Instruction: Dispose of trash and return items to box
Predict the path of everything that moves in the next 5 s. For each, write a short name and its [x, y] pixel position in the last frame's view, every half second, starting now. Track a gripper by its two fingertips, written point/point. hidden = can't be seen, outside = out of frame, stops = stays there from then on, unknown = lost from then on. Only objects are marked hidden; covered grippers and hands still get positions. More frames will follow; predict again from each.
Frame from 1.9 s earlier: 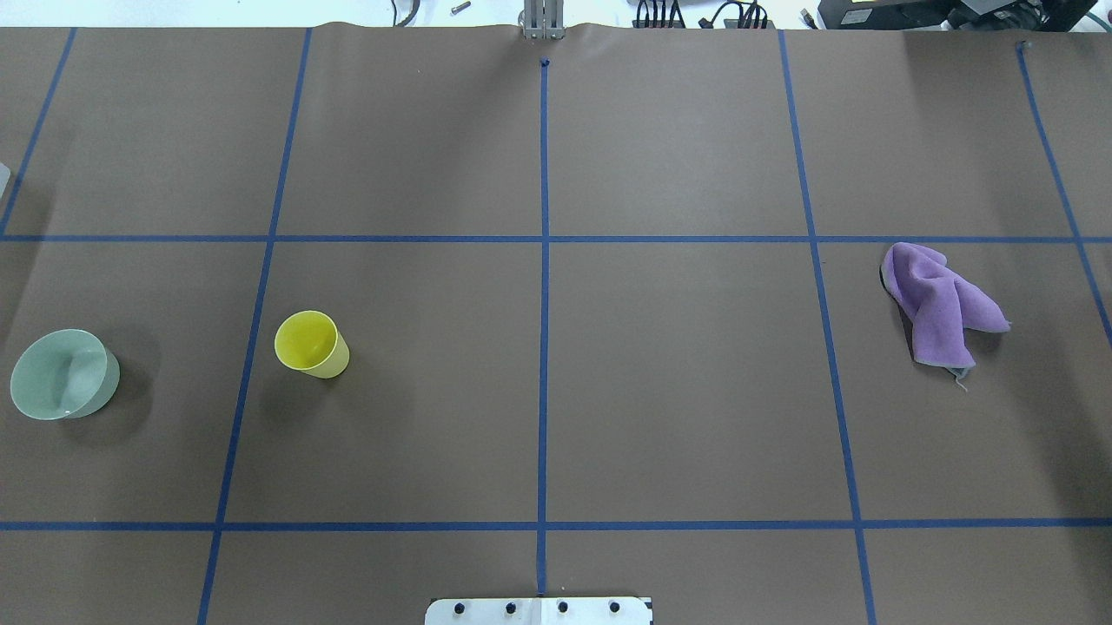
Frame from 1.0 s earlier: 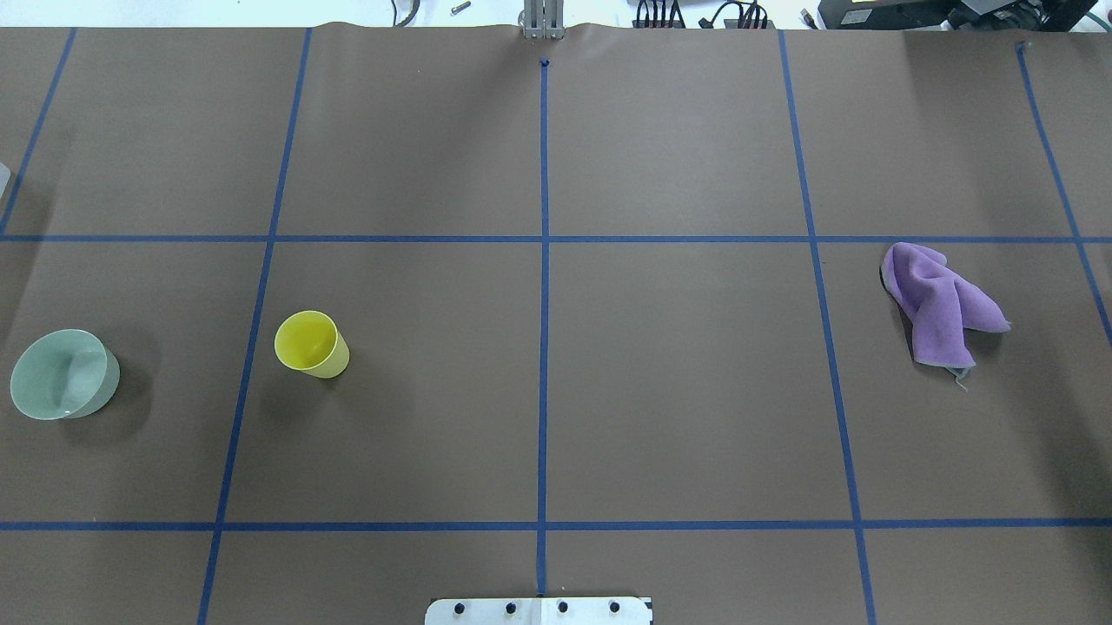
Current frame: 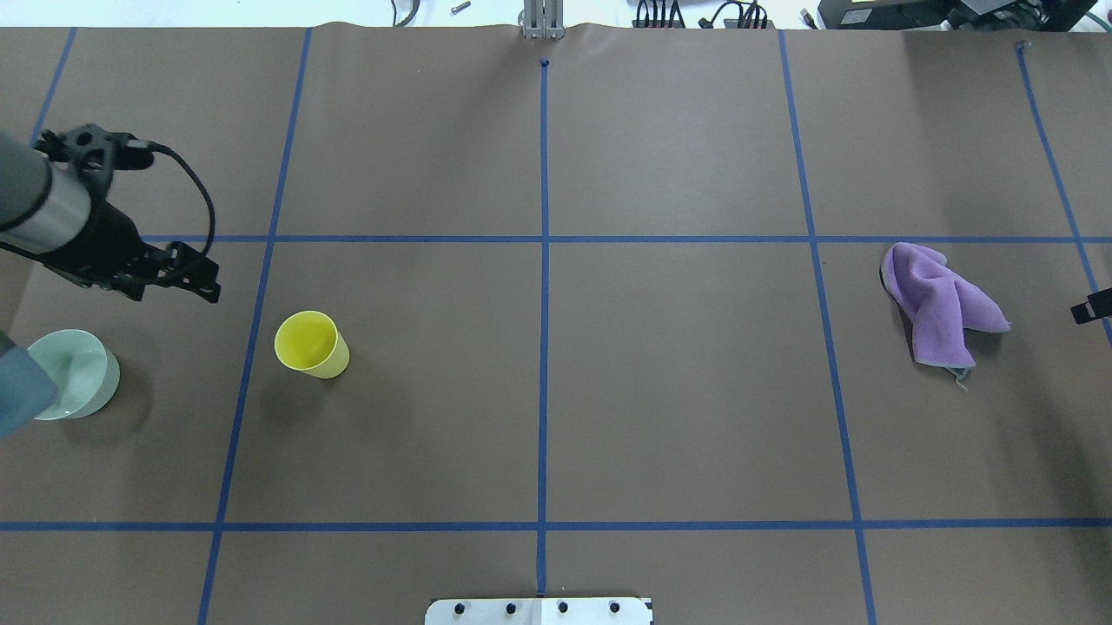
yellow cup: [311, 344] [311, 344] [312, 339] [314, 335] [290, 304] [134, 241] hidden hidden hidden hidden hidden
purple cloth: [940, 304] [940, 304] [940, 304] [940, 304] [940, 304] [940, 304] [940, 304] [940, 304] [935, 304] [995, 253] [1057, 201]
left gripper: [219, 271]/[216, 299] [291, 305]/[283, 332] [300, 310]/[289, 333] [302, 312]/[287, 331] [292, 295]/[280, 319] outside outside outside outside outside outside
right gripper: [1072, 309]/[1076, 323] [1056, 315]/[1061, 329] [1032, 307]/[1036, 322] [1006, 296]/[1010, 313] [974, 285]/[977, 303] [941, 277]/[943, 297] [913, 271]/[914, 292] [901, 274]/[903, 294] [914, 285]/[915, 299] outside outside

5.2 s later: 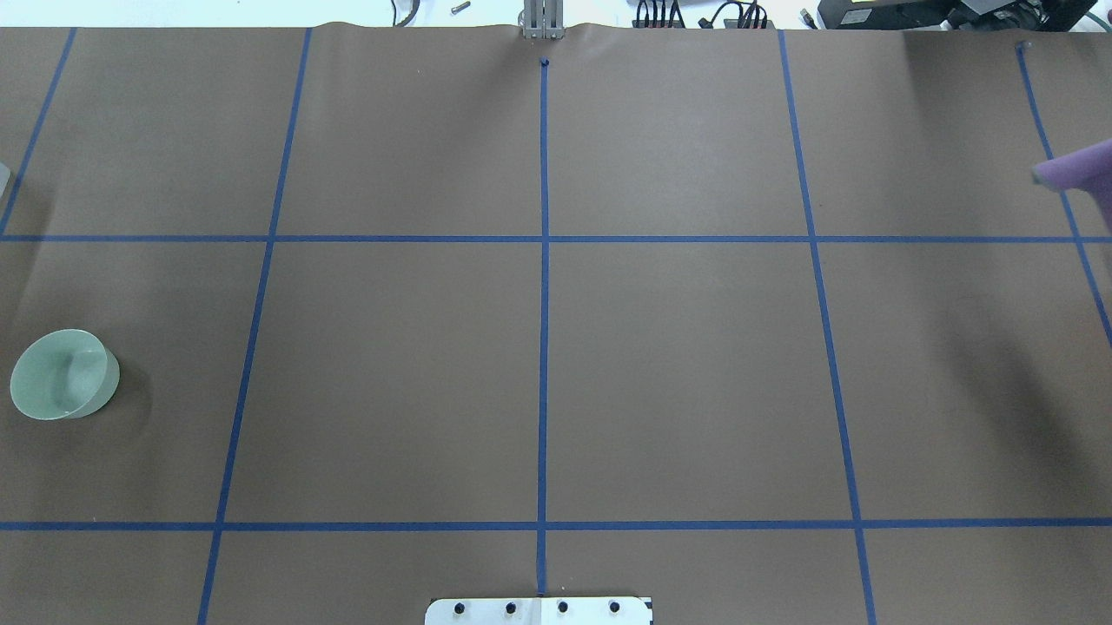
pale green bowl: [64, 375] [64, 375] [64, 375] [64, 375] [64, 375] [64, 375] [64, 375] [64, 375] [64, 375] [77, 373] [53, 334]
left gripper: outside outside outside outside outside outside [33, 297]/[29, 311] [48, 330]/[45, 344] [64, 354]/[61, 368] [52, 368]/[47, 379] [54, 366]/[49, 377]

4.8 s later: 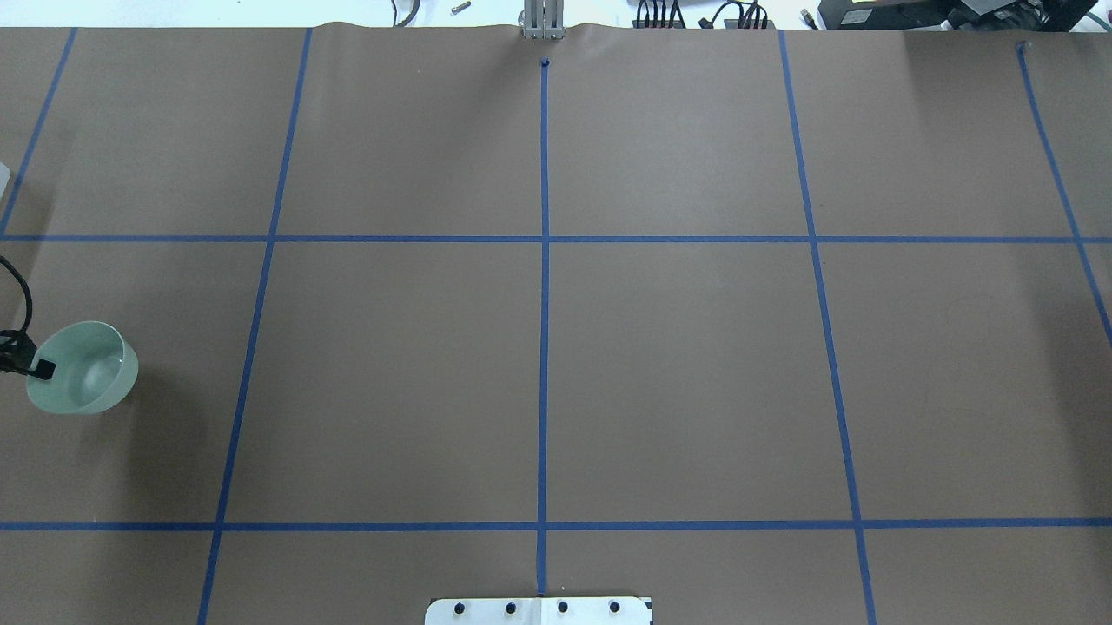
pale green bowl: [82, 368] [9, 281] hidden hidden hidden hidden hidden hidden hidden hidden hidden

